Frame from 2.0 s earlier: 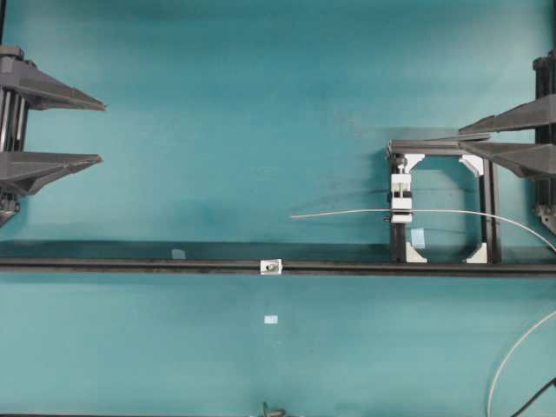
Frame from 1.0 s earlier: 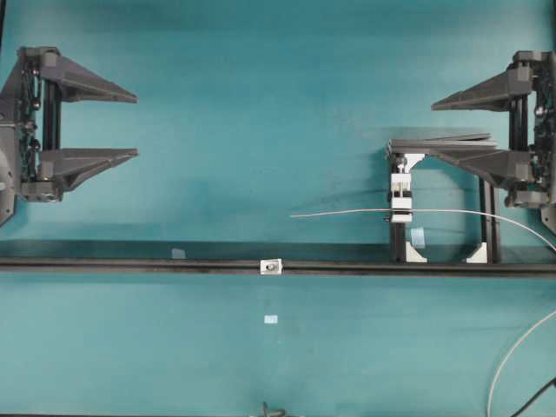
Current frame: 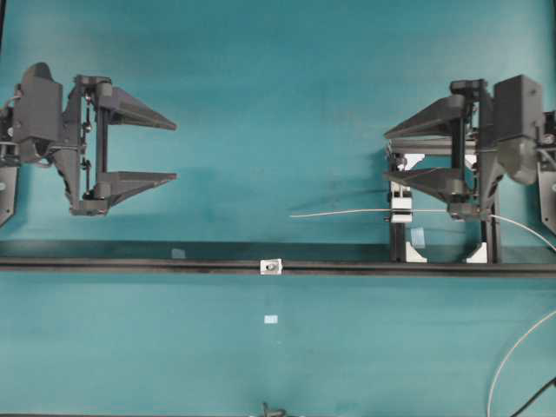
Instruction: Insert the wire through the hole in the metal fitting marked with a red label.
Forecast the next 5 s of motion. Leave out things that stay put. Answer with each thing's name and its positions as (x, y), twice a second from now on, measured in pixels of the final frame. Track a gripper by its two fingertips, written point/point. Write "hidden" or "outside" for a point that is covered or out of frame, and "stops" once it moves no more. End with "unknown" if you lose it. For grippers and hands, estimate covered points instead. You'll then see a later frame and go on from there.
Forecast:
thin white wire: (434, 211) (434, 211) (434, 211) (434, 211) (434, 211) (434, 211) (434, 211) (434, 211) (434, 210) (434, 210) (447, 190)
robot's right gripper: (393, 179)/(396, 132) (372, 202)/(374, 157) (350, 219)/(352, 175) (340, 226)/(343, 183) (340, 224)/(343, 188) (335, 225)/(339, 190) (336, 217)/(338, 198) (338, 217)/(340, 198) (338, 208)/(339, 207) (340, 202)/(340, 201) (365, 183)/(365, 182)

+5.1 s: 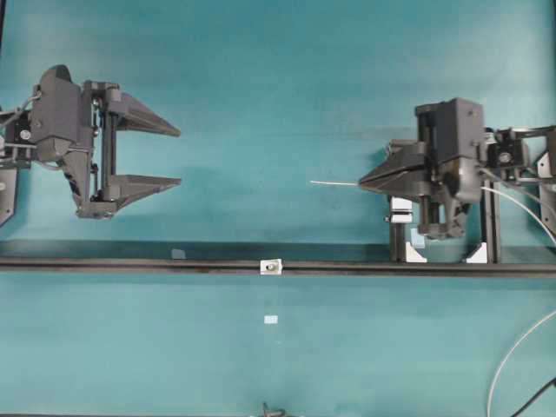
thin white wire: (450, 186) (450, 195) (443, 214) (436, 233) (431, 248) (430, 250) (429, 251) (427, 252) (423, 253) (421, 255) (418, 257)
robot's left gripper: (180, 134)/(181, 184) (181, 162)/(177, 214) (188, 188)/(182, 237) (200, 210)/(192, 257) (209, 221)/(202, 266) (211, 226)/(203, 271) (214, 229)/(207, 273) stops
robot's right gripper: (371, 182)/(371, 180) (380, 199)/(380, 197) (367, 226)/(367, 225) (353, 252)/(353, 251) (350, 261)/(350, 259) (350, 267)/(350, 266) (348, 268)/(348, 267) (343, 268)/(343, 267) (340, 268)/(340, 267) (336, 269)/(336, 268) (332, 271)/(332, 270)

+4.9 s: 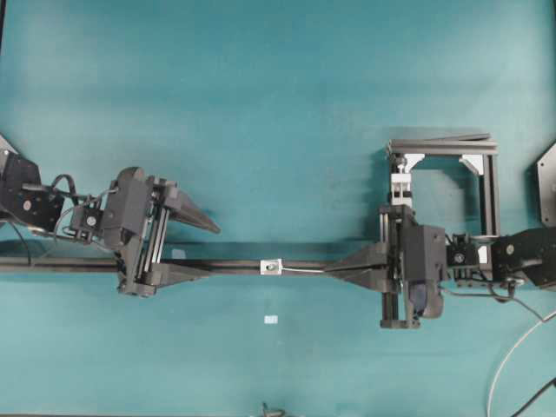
thin white wire: (419, 256) (416, 259) (414, 258) (410, 261) (407, 263) (403, 265) (401, 267) stops
robot's left gripper: (216, 230)/(209, 275) (216, 230)/(209, 275) (217, 231)/(210, 275) (218, 231)/(211, 276) (222, 232)/(215, 277) (227, 231)/(221, 275) (235, 227)/(230, 271) (242, 226)/(239, 269) (248, 244)/(248, 258) (247, 260)/(247, 260) (246, 261)/(246, 261)
robot's right gripper: (334, 270)/(334, 269) (328, 271)/(328, 270) (324, 267)/(324, 266) (314, 266)/(314, 265) (309, 266)/(309, 265) (300, 266)/(300, 265) (292, 265)/(292, 264) (292, 265)/(292, 264) (292, 266)/(292, 265) (292, 266)/(292, 265) (292, 269)/(293, 260)

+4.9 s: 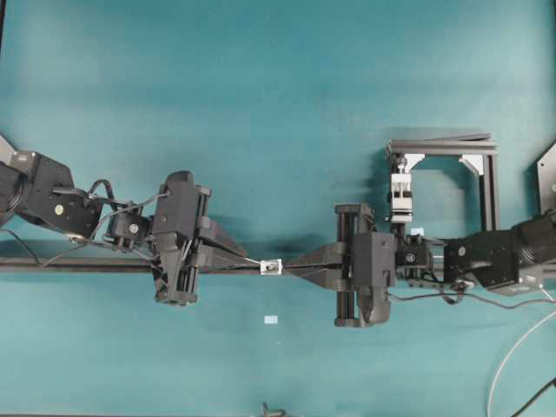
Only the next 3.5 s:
thin white wire: (400, 268) (400, 271) (388, 283) (375, 289) (369, 287) stops
robot's left gripper: (246, 261)/(246, 261) (245, 261)/(245, 261) (219, 262)/(219, 262) (178, 253)/(178, 253) (170, 252)/(170, 252) (168, 249)/(167, 255) (175, 219)/(168, 266) (183, 197)/(178, 246)
robot's right gripper: (292, 265)/(292, 264) (300, 288)/(304, 233) (314, 281)/(318, 226) (315, 281)/(319, 226) (315, 281)/(319, 226) (315, 281)/(319, 226) (315, 281)/(318, 226) (328, 257)/(333, 200)

